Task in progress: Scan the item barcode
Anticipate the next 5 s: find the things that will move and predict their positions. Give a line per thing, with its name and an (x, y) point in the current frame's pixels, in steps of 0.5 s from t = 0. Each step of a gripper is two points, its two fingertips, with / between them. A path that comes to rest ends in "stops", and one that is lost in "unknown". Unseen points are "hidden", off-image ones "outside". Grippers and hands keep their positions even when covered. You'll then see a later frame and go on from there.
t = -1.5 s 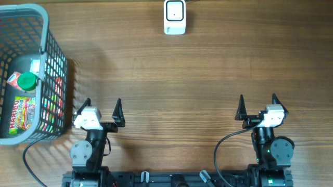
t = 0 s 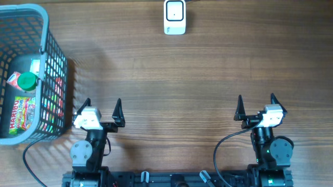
robot's left gripper: (91, 99)/(118, 99) (91, 99)/(118, 99) (91, 99)/(118, 99) (91, 99)/(118, 99) (90, 97)/(118, 98) (96, 97)/(124, 101) (92, 83)/(121, 85) (78, 70)/(110, 68) (8, 60)/(40, 34) outside (10, 89)/(19, 61)

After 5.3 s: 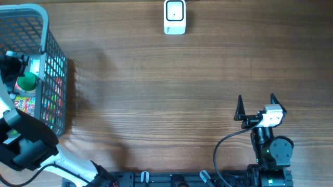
green-lidded jar: (28, 83) (28, 83) (28, 83) (28, 83) (28, 83) (7, 58) (109, 54) (170, 70) (181, 88) (179, 93) (177, 94)
robot's left gripper: (16, 91)/(26, 65) (23, 93)/(33, 69) (25, 92)/(34, 69) (30, 95)/(39, 73) (33, 92)/(39, 78) (1, 63)/(6, 44) (103, 30)/(119, 18) (169, 65)/(186, 61) (173, 93)/(188, 89) (172, 97)/(187, 92) (167, 99)/(188, 91)

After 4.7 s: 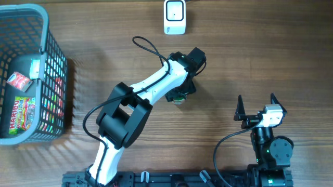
Haribo candy bag: (31, 114) (31, 114) (31, 114) (31, 114) (31, 114) (31, 114) (31, 114) (31, 110) (31, 107) (32, 104) (33, 101)
robot's left gripper: (172, 97)/(187, 92) (160, 86)/(184, 80) (106, 49)/(138, 32) outside/(15, 37) outside (19, 106)/(25, 81) (24, 109)/(31, 86) (27, 112)/(35, 90) (33, 110)/(38, 95) (38, 113)/(38, 113) outside

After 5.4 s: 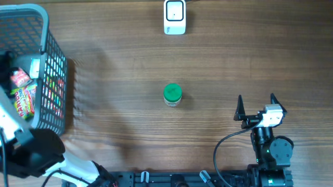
Haribo candy bag: (33, 101) (33, 100) (33, 99) (33, 97) (33, 97) (33, 97) (33, 93) (36, 90) (35, 85) (35, 69) (118, 64)
small red packet: (19, 77) (20, 75) (20, 75) (20, 74) (20, 73) (20, 72) (20, 69) (26, 69) (27, 69) hidden (27, 69)
grey plastic basket: (24, 74) (24, 74) (24, 74) (25, 74) (25, 74) (25, 74) (26, 74) (32, 76) stops
robot's left gripper: (9, 100)/(10, 70) (41, 122)/(38, 98) (41, 117)/(37, 98) (31, 115)/(24, 95) (31, 114)/(29, 90) (39, 116)/(38, 92) (37, 101)/(37, 99) (56, 101)/(56, 100) (28, 87)/(28, 87) (2, 68)/(2, 68) (85, 51)/(85, 51)

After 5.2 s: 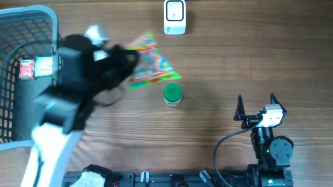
Haribo candy bag: (151, 62) (203, 81) (210, 91) stops
teal wipes packet: (50, 66) (50, 66) (50, 66) (50, 66) (50, 66) (50, 66) (50, 66) (50, 66) (50, 66) (42, 73) (78, 83)
robot's left gripper: (136, 53)/(136, 53) (210, 70)/(210, 70) (204, 80)/(227, 75) (196, 71)/(223, 67) (139, 57)/(168, 51) (30, 64)/(52, 37) (18, 85)/(14, 55) (52, 84)/(50, 60) (56, 68)/(56, 67) (8, 60)/(8, 59) (95, 81)/(95, 81)

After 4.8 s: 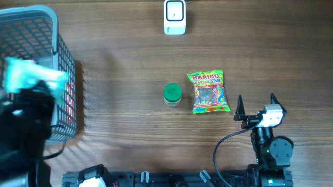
teal wipes packet: (35, 79) (142, 89) (147, 99) stops
robot's left gripper: (43, 83)/(43, 83) (141, 88)/(141, 88) (132, 100)/(156, 93) (143, 92)/(143, 92) (150, 108)/(150, 108) (151, 93)/(151, 93) (149, 105)/(149, 105) (50, 61)/(70, 31) (18, 101)/(26, 70) (54, 112)/(71, 92) (65, 111)/(71, 106)

